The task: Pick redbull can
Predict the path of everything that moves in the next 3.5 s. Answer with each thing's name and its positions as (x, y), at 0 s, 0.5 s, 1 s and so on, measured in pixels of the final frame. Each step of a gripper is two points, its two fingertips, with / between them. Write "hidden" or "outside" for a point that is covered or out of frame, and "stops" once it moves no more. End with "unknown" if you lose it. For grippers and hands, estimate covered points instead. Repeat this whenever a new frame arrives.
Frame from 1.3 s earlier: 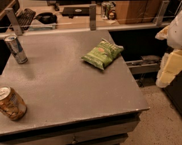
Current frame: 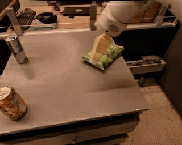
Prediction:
robot gripper: (93, 62)/(96, 24) (77, 58)/(81, 21) (64, 57)/(69, 22) (48, 58)/(54, 25) (28, 59)/(36, 29) (11, 61)/(21, 33) (1, 61)/(13, 38) (3, 54)/(10, 40)

